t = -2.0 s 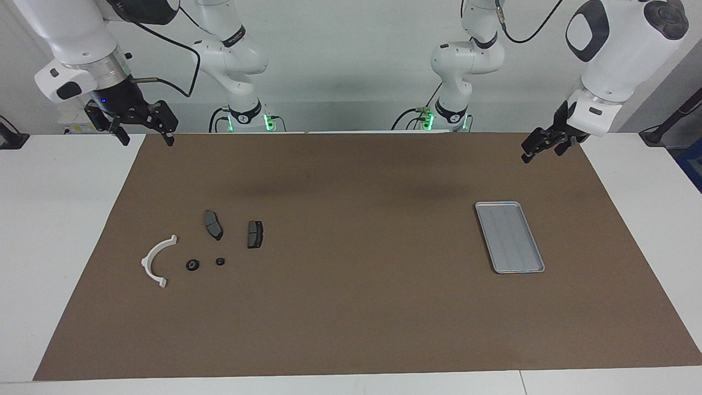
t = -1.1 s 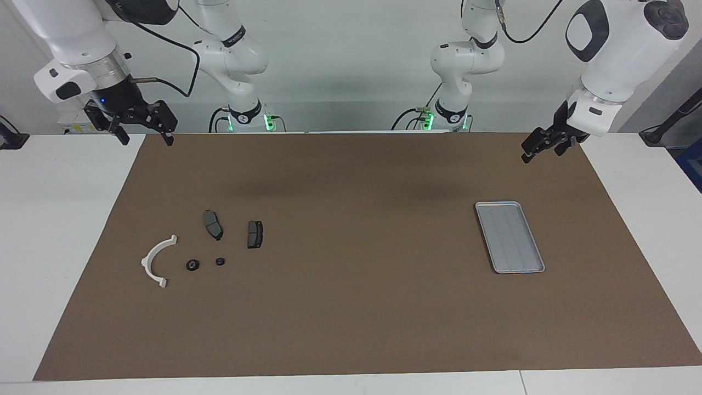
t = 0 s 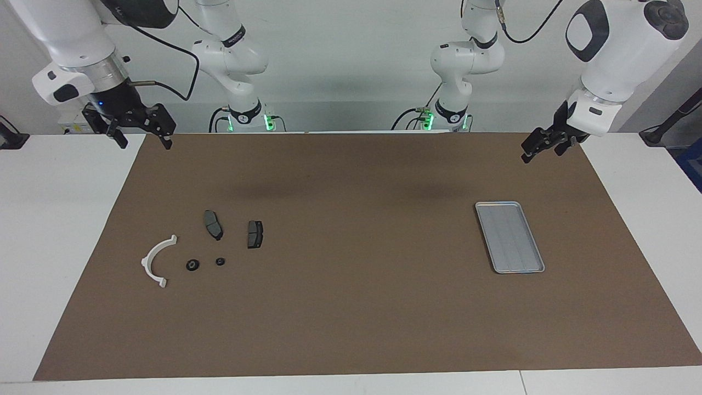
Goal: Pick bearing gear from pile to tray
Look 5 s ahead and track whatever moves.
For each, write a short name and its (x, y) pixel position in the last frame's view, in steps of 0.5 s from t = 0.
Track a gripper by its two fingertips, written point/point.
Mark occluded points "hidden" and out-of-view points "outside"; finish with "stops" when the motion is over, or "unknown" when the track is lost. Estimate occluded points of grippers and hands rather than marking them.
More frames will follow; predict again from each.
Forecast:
larger black bearing gear: (193, 264) (193, 264) (193, 264) (193, 264) (193, 264) (193, 264) (193, 264) (194, 264) (218, 237) (311, 206) (350, 224)
robot's right gripper: (126, 145)/(167, 146) (127, 202)/(166, 203) (138, 243)/(175, 243) (158, 265)/(193, 264) (168, 267)/(201, 266) (175, 269)/(205, 266) (178, 268)/(205, 265) (188, 267)/(199, 266) (199, 243)/(213, 243) (306, 207)/(319, 208) (345, 226)/(357, 227)

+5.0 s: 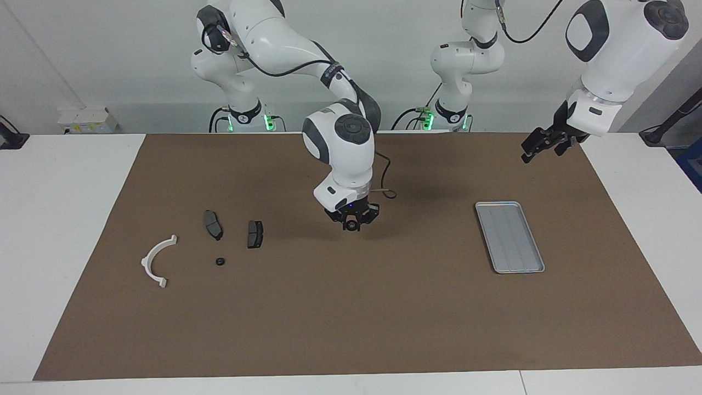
robot's left gripper: (528, 160)/(558, 152) (528, 160)/(558, 152) (528, 160)/(558, 152) (527, 160)/(558, 152) (526, 160)/(557, 153) (512, 162)/(543, 155) (447, 184)/(476, 174) (379, 212)/(406, 198) (352, 237)/(378, 223) (341, 236)/(367, 223) (344, 241)/(369, 228)
robot's right gripper: (345, 228)/(357, 229) (348, 235)/(359, 236) (349, 236)/(360, 237) (331, 237)/(361, 238) (217, 259)/(254, 256) (174, 257)/(212, 255) (185, 257)/(220, 254) (193, 258)/(227, 255) (198, 259)/(231, 256) (203, 259)/(232, 255) (204, 264)/(233, 260)

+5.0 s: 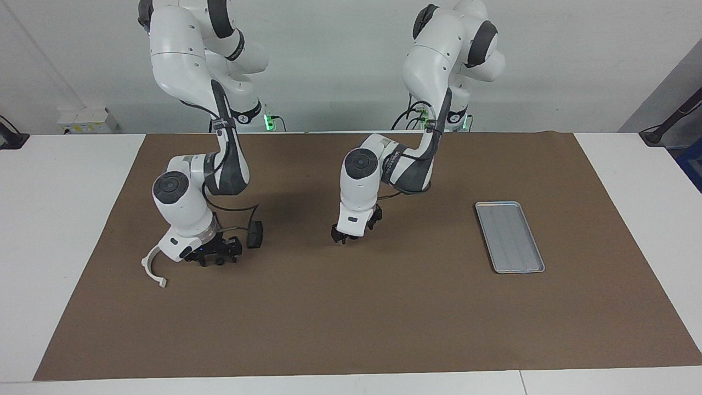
larger black bearing gear: (353, 234) (353, 234) (353, 234) (353, 234) (353, 234) (364, 232) (410, 219) (461, 210) (497, 217) stops
smaller black bearing gear: (220, 261) (220, 261) (218, 261) (208, 260) (203, 262) (204, 258) (243, 245) (318, 208) (361, 193) (362, 208) (359, 212)
robot's left gripper: (344, 241)/(369, 228) (344, 241)/(366, 228) (343, 239)/(364, 227) (344, 238)/(361, 229) (347, 237)/(356, 232) (360, 235)/(369, 229) (407, 220)/(417, 215) (460, 212)/(470, 209) (494, 218)/(504, 216) stops
robot's right gripper: (205, 264)/(233, 260) (211, 264)/(228, 262) (215, 264)/(223, 263) (204, 262)/(212, 261) (197, 264)/(206, 263) (197, 260)/(206, 259) (240, 247)/(249, 247) (315, 207)/(324, 208) (358, 195)/(365, 196) (359, 209)/(366, 210) (356, 214)/(363, 215)

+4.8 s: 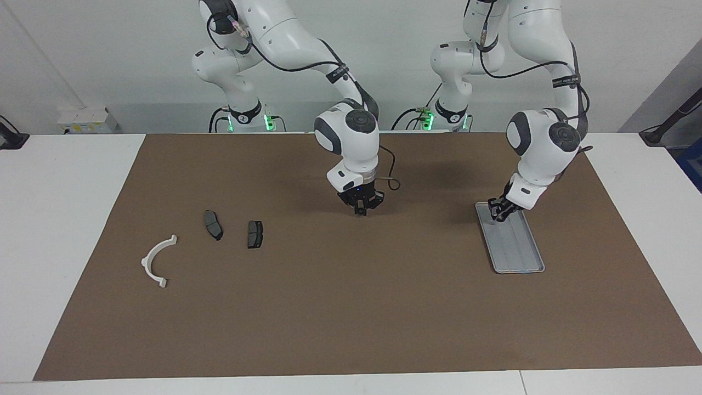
robot's left gripper: (496, 218)/(505, 216) (492, 218)/(502, 217) (490, 218)/(500, 216) (488, 218)/(501, 215) (489, 220)/(511, 216) (434, 218)/(456, 210) (380, 207)/(406, 197) (350, 217)/(375, 205) (346, 215)/(370, 203) stops
robot's right gripper: (357, 213)/(364, 214) (355, 214)/(362, 216) (342, 212)/(367, 217) (272, 223)/(306, 226) (189, 201)/(229, 199) (150, 150)/(192, 150) (136, 152)/(177, 153) stops

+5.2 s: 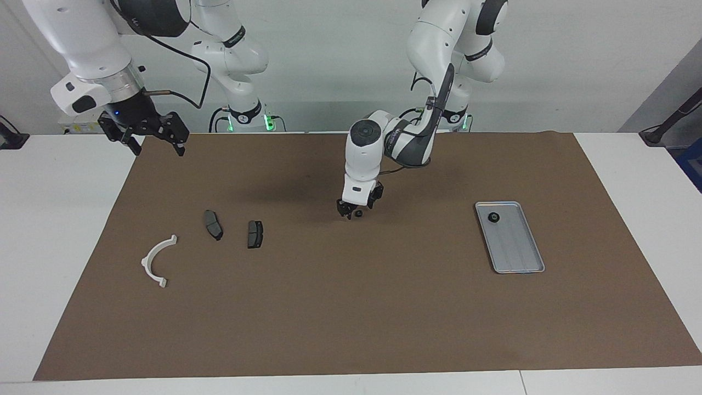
smaller black bearing gear: (359, 213) (359, 213) (359, 213) (359, 213) (359, 213) (368, 215) (423, 219) (470, 220) (509, 220) (522, 218) (516, 220)
robot's left gripper: (349, 217)/(368, 207) (350, 217)/(367, 208) (351, 217)/(367, 209) (352, 217)/(367, 210) (357, 216)/(363, 213) (367, 217)/(373, 213) (422, 221)/(428, 217) (478, 222)/(485, 220) (509, 222)/(516, 220) (521, 221)/(528, 219) (515, 223)/(521, 221)

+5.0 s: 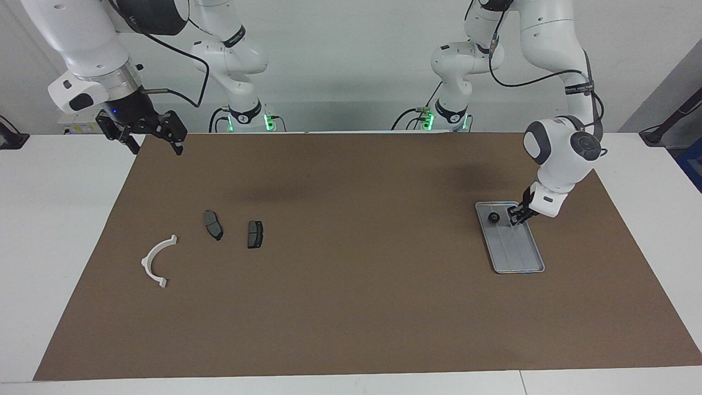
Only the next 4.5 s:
robot's left gripper: (515, 223)/(521, 221) (513, 223)/(519, 221) (509, 224)/(526, 219) (519, 219)/(545, 212) (532, 194)/(560, 187) (538, 167)/(567, 160) (529, 169)/(560, 162) stops

